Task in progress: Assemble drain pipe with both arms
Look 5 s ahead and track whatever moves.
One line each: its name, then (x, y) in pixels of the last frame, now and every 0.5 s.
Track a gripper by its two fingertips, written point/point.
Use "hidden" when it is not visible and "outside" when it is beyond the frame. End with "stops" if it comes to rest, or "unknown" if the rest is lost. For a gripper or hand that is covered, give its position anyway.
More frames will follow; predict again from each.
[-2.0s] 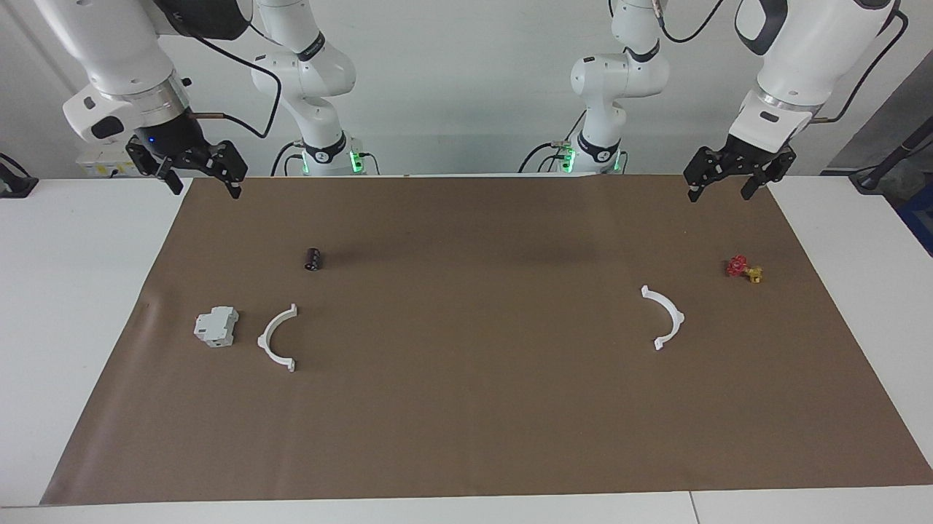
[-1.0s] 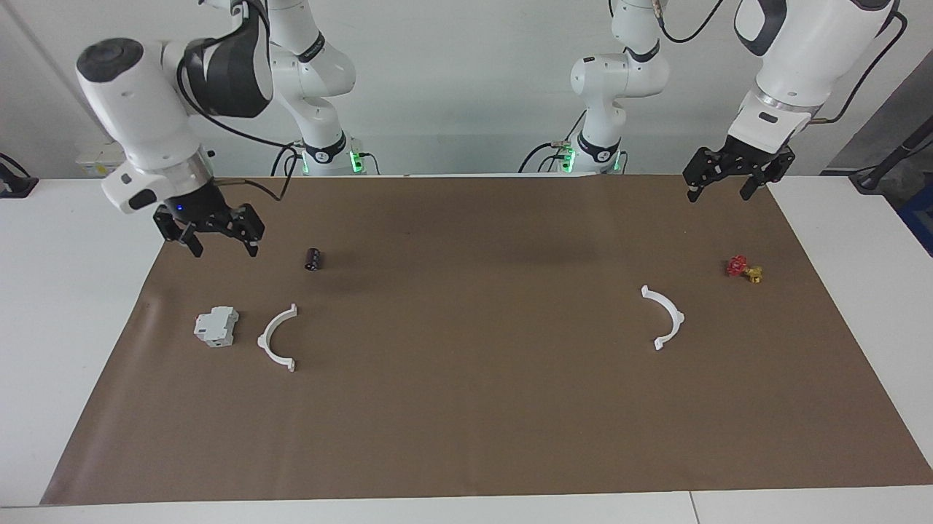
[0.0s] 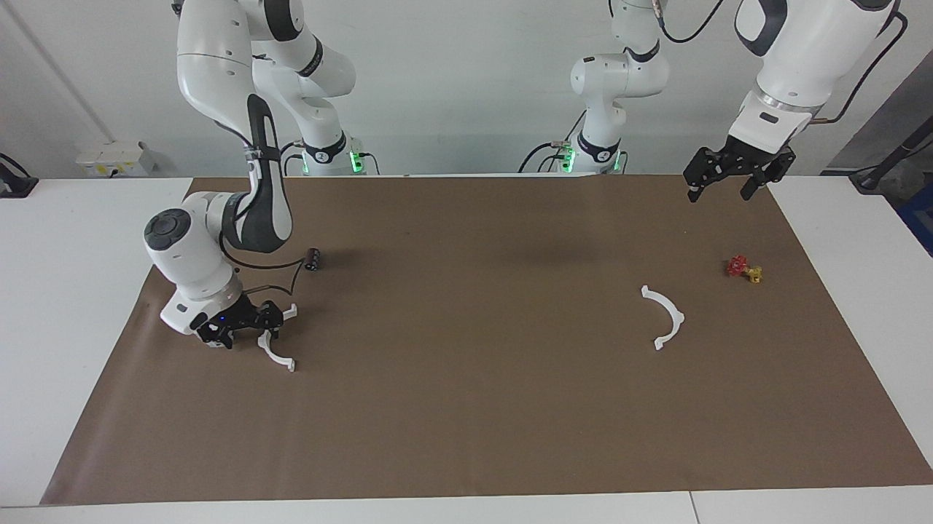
white half-ring pipe clamp: (276, 338) (275, 337) (274, 335) (333, 326) (392, 313) (443, 301) (454, 297) stops
robot's left gripper: (696, 197)/(746, 194) (696, 197)/(746, 194) (696, 197)/(746, 194) (696, 197)/(746, 194) (696, 198)/(745, 195) (695, 198)/(745, 195) (696, 198)/(745, 195) (696, 198)/(745, 195) (696, 201)/(745, 198) (697, 239)/(742, 235) (670, 292)/(705, 282)
robot's right gripper: (231, 345)/(274, 335) (243, 343)/(277, 335) (258, 344)/(267, 342) (314, 328)/(323, 328) (392, 308)/(401, 309) (431, 300)/(439, 301) (438, 297)/(446, 298) (436, 295)/(450, 296) (394, 291)/(435, 295) (262, 273)/(310, 275) (183, 231)/(233, 235)

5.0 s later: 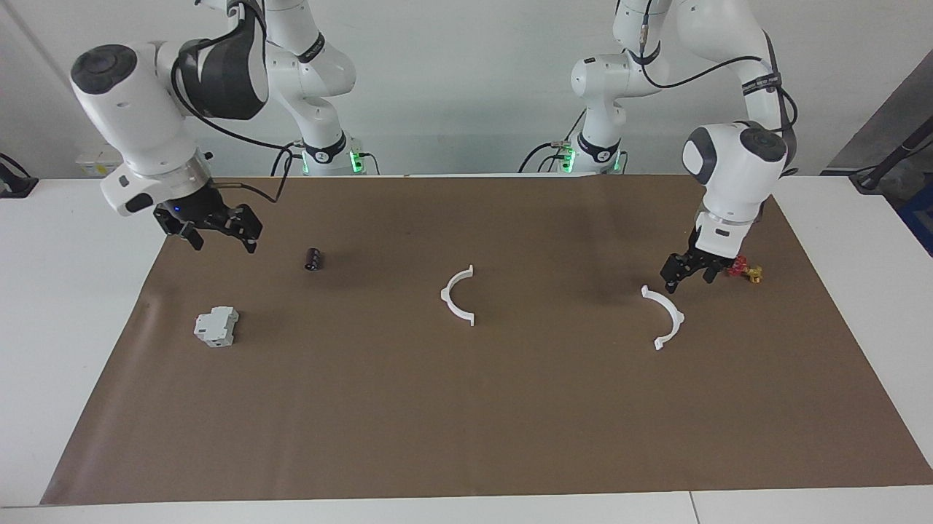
white half-ring pipe clamp: (666, 316) (666, 316) (666, 316) (666, 316) (666, 316) (657, 314) (572, 303) (530, 293) (509, 294) (502, 297) (494, 294)
robot's left gripper: (670, 292)/(705, 282) (657, 297)/(687, 285) (659, 307)/(687, 292) (658, 307)/(685, 293) (665, 306)/(674, 301) (662, 304)/(664, 303) (586, 296)/(588, 294) (517, 274)/(519, 272) (506, 285)/(508, 283) (498, 284)/(500, 283) (492, 281)/(494, 280)
robot's right gripper: (183, 231)/(233, 235) (163, 200)/(218, 205) (167, 200)/(222, 205) (168, 200)/(223, 205) (169, 201)/(224, 206) (178, 199)/(231, 203) (179, 198)/(232, 202) (190, 195)/(242, 197) stops

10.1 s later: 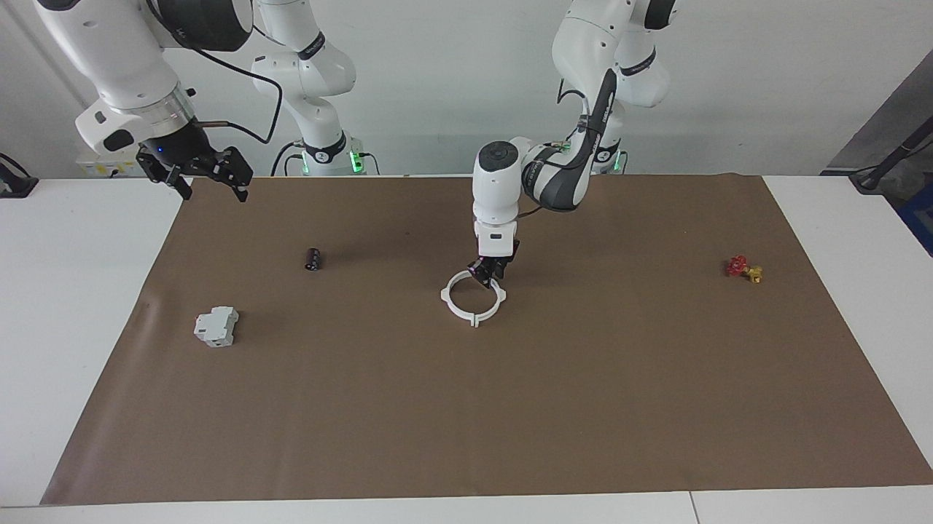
robot's left gripper: (488, 287)/(497, 280) (479, 290)/(505, 270) (484, 287)/(511, 267) (539, 265)/(570, 243) (679, 221)/(718, 208) (726, 196)/(772, 192) (717, 197)/(764, 194) (730, 205)/(779, 203) (710, 203)/(761, 203) (708, 209)/(757, 209) (707, 218)/(757, 218)

